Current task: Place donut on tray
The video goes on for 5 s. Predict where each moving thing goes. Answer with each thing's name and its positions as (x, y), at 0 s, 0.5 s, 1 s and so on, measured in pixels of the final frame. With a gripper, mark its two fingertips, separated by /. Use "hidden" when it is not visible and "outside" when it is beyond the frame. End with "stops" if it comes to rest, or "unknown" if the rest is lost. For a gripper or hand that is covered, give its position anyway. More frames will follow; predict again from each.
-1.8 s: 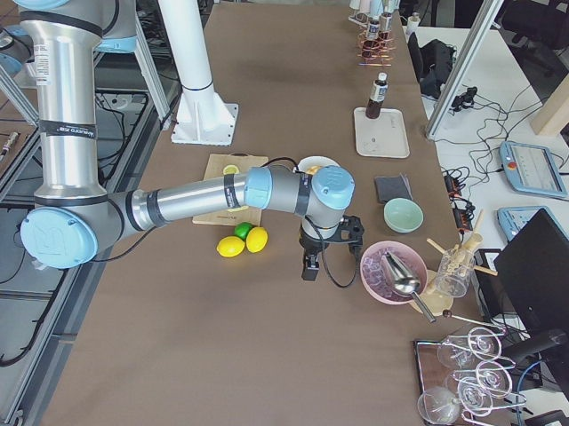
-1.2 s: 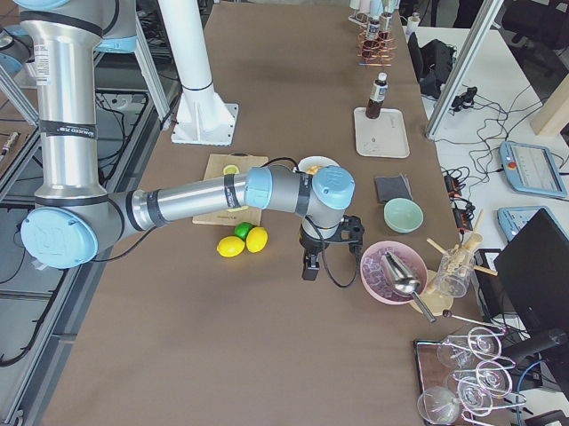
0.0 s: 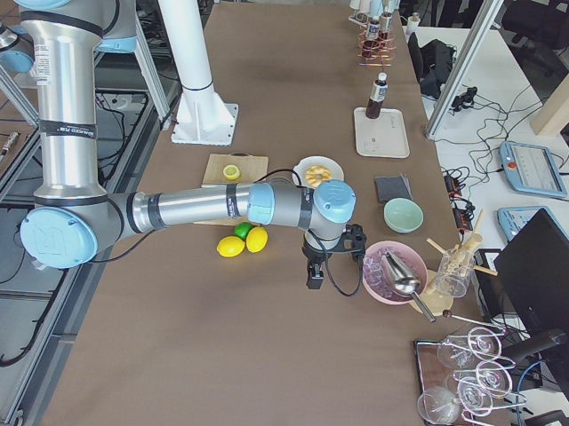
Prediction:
white plate with donut: (318, 175) (318, 175) (318, 175) (318, 175) (318, 175) (318, 175) (318, 175) (318, 175) (318, 175) (318, 175) (321, 164)
black robot gripper: (314, 288)/(314, 284) (313, 288)/(313, 284) (312, 290)/(312, 285) (315, 278)/(315, 274) (320, 260)/(320, 255) (325, 241)/(325, 237) (318, 231)/(319, 226) (311, 220)/(312, 215) (309, 210)/(310, 204) (307, 199)/(308, 194) (310, 188)/(310, 183)

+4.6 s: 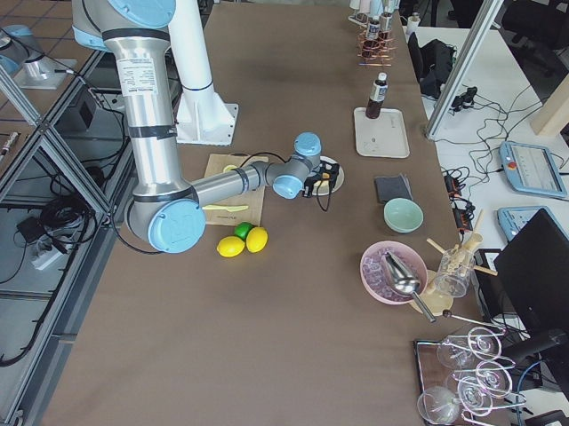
white plate with donut: (318, 175) (323, 161) (333, 146) (356, 144) (377, 142) (381, 138) stops
black robot gripper: (307, 197)/(308, 192) (311, 185)/(312, 180) (320, 171)/(321, 166) (344, 164)/(344, 160) (366, 158)/(366, 154) (368, 152)/(369, 148) (371, 146)/(372, 141) (364, 146)/(364, 142) (356, 147)/(357, 143) (348, 151)/(348, 146) (324, 189)/(323, 185)

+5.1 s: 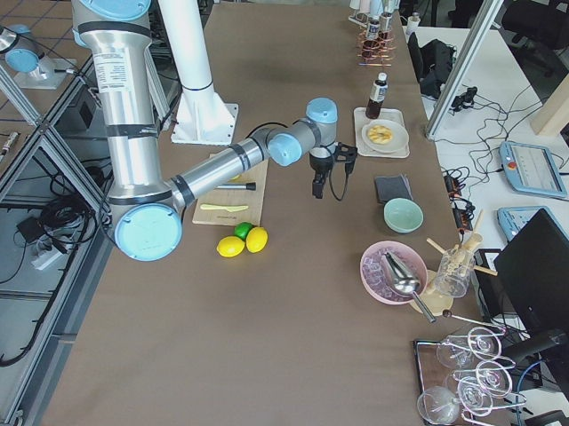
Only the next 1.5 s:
black robot gripper: (318, 199)/(317, 194) (320, 251)/(319, 246) (318, 294)/(318, 288) (311, 323)/(311, 317)

